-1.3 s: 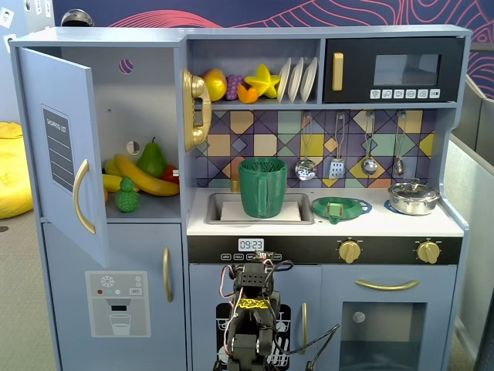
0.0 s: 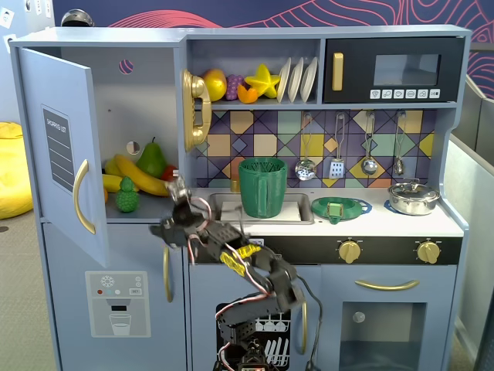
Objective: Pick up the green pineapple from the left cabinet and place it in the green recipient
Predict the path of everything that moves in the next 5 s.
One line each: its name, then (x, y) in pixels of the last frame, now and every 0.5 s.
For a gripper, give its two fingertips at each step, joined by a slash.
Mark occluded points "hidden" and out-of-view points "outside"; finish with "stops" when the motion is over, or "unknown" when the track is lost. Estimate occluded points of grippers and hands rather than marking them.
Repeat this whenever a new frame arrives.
green toy pineapple: (127, 195) (127, 195) (127, 195) (127, 195) (127, 195) (130, 190) (134, 184) (137, 179) hidden hidden hidden
gripper: (152, 214)/(154, 213) (141, 191)/(161, 185) (139, 183)/(160, 177) (140, 183)/(160, 178) (136, 186)/(155, 180) (130, 183)/(148, 178) (123, 182)/(130, 180) (131, 164)/(138, 159) (201, 139)/(209, 136) (262, 133)/(270, 133) (268, 138)/(276, 137)

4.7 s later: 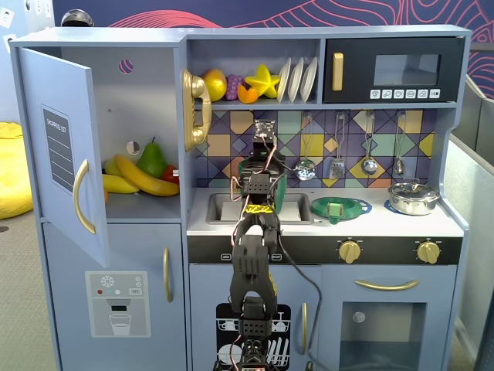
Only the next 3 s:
gripper: (267, 137)/(274, 137) (264, 137)/(271, 137) (263, 137)/(290, 137) (258, 140)/(285, 140) (262, 236)/(265, 236) (259, 293)/(259, 293) (257, 321)/(258, 321)

